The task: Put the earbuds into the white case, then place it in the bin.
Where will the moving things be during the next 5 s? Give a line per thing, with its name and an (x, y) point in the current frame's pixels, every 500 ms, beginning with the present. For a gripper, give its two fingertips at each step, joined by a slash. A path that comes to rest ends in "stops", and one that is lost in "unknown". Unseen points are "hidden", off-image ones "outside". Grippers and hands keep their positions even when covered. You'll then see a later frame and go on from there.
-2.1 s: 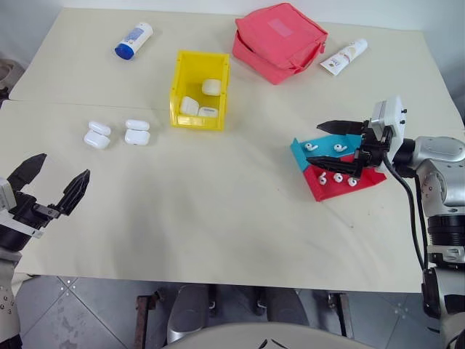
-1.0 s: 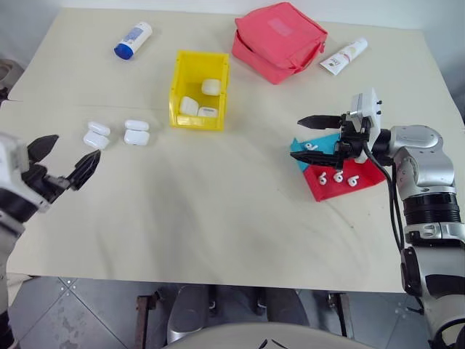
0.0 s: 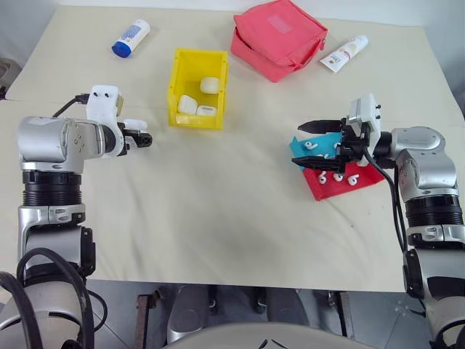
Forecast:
white earbud charging case: (137, 132) (137, 132) (137, 132) (136, 133) (143, 132) (203, 132) (265, 148) (275, 170) (275, 176) stops
left gripper: (137, 129)/(151, 139) (140, 125)/(153, 135) (142, 122)/(154, 134) (142, 125)/(154, 137) (141, 127)/(157, 140) (197, 124)/(216, 149) (265, 132)/(276, 168) (278, 154)/(286, 189) (279, 161)/(287, 196) (275, 159)/(286, 194) (275, 160)/(285, 195)
right gripper: (298, 128)/(291, 160) (297, 129)/(291, 161) (297, 129)/(291, 161) (298, 128)/(291, 160) (304, 126)/(295, 158) (328, 135)/(318, 169) (356, 159)/(346, 193) (382, 189)/(370, 214) (372, 187)/(362, 208) (364, 188)/(355, 207) (361, 186)/(354, 206)

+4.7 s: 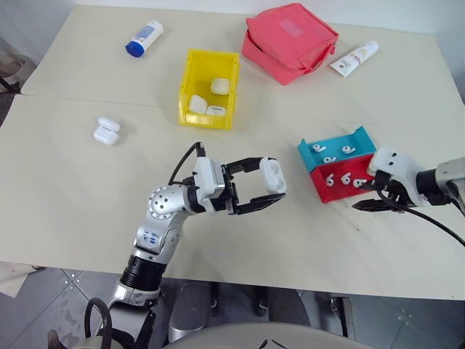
white earbud charging case: (272, 176) (272, 177) (274, 178) (272, 180) (272, 179) (271, 179) (267, 186) (274, 183) (273, 176) stops
white earbud: (359, 182) (357, 181) (357, 181) (357, 181) (357, 181) (356, 179) (335, 160) (296, 160) (286, 155) (280, 155) (277, 156)
left gripper: (275, 160)/(286, 194) (275, 161)/(285, 195) (276, 162)/(286, 197) (275, 163)/(285, 198) (273, 162)/(284, 197) (272, 162)/(283, 196) (272, 169)/(278, 207) (278, 165)/(284, 207) (278, 159)/(284, 200) (276, 158)/(282, 197) (276, 157)/(283, 196)
right gripper: (360, 186)/(352, 206) (361, 185)/(355, 207) (359, 171)/(352, 193) (357, 169)/(351, 189) (356, 170)/(352, 188) (355, 177)/(351, 183) (333, 154)/(331, 166) (294, 153)/(291, 166) (285, 147)/(280, 161) (278, 147)/(274, 161) (275, 148)/(271, 162)

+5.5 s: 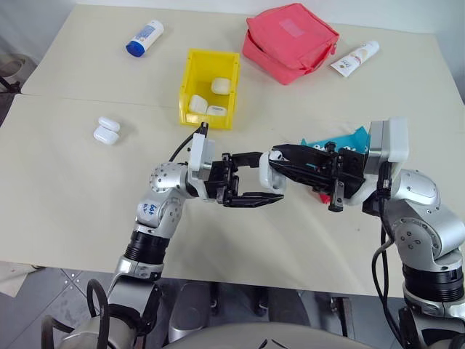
white earbud charging case: (272, 173) (272, 172) (269, 171) (266, 169) (256, 161) (253, 156) (254, 153) (249, 158) (249, 172) (248, 180) (247, 180)
white earbud: (275, 156) (274, 158) (273, 160) (271, 161) (261, 153) (258, 149) (259, 146) (252, 150) (251, 164) (251, 171) (249, 172)
left gripper: (277, 156)/(283, 196) (276, 156)/(283, 196) (275, 155)/(280, 195) (272, 154)/(276, 193) (262, 147)/(267, 183) (260, 143)/(264, 178) (262, 140)/(266, 175) (254, 143)/(263, 179) (253, 157)/(263, 192) (253, 164)/(262, 200) (251, 164)/(260, 200)
right gripper: (272, 148)/(269, 162) (274, 148)/(270, 167) (273, 148)/(269, 171) (272, 148)/(267, 177) (302, 142)/(294, 169) (380, 177)/(365, 195) (383, 156)/(370, 178) (351, 138)/(342, 157) (325, 135)/(319, 151) (313, 137)/(309, 151) (311, 137)/(307, 151)

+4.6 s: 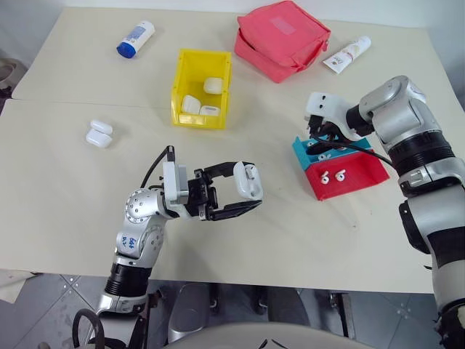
white earbud charging case: (248, 181) (246, 180) (246, 180) (245, 175) (240, 165) (247, 158) (254, 162) (254, 162) (255, 166) (254, 168) (251, 163)
white earbud: (251, 172) (248, 172) (248, 171) (248, 167) (244, 158) (252, 151) (261, 155) (261, 155) (261, 159) (260, 161) (256, 157)
white earbud: (313, 146) (313, 146) (313, 146) (311, 143) (309, 140) (276, 157) (261, 166) (257, 167) (259, 171) (260, 173) (256, 171)
left gripper: (253, 164)/(262, 201) (251, 164)/(260, 200) (251, 163)/(260, 199) (250, 160)/(259, 196) (246, 152)/(252, 185) (255, 145)/(258, 179) (262, 150)/(265, 184) (262, 150)/(265, 185) (263, 154)/(266, 189) (262, 155)/(265, 190) (258, 151)/(260, 186)
right gripper: (310, 137)/(307, 151) (311, 137)/(307, 151) (312, 137)/(308, 151) (311, 139)/(308, 146) (309, 135)/(304, 145) (275, 153)/(271, 163) (261, 161)/(256, 170) (257, 162)/(252, 171) (259, 165)/(254, 176) (260, 168)/(255, 178) (261, 165)/(248, 184)

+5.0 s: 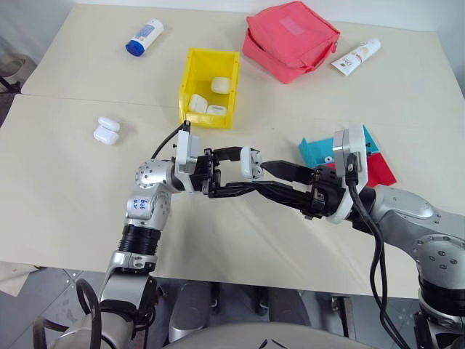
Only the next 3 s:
white earbud charging case: (251, 163) (248, 159) (259, 164) hidden (250, 148) (237, 126) (217, 86)
left gripper: (258, 151)/(260, 186) (257, 146)/(259, 182) (264, 149)/(264, 182) (262, 149)/(262, 183) (255, 136)/(256, 168) (238, 113)/(245, 143) (212, 77)/(229, 97)
right gripper: (261, 165)/(248, 184) (293, 163)/(283, 180) (276, 140)/(274, 144) (237, 160)/(235, 164) (286, 154)/(284, 158) (322, 152)/(309, 177) (322, 149)/(304, 177)

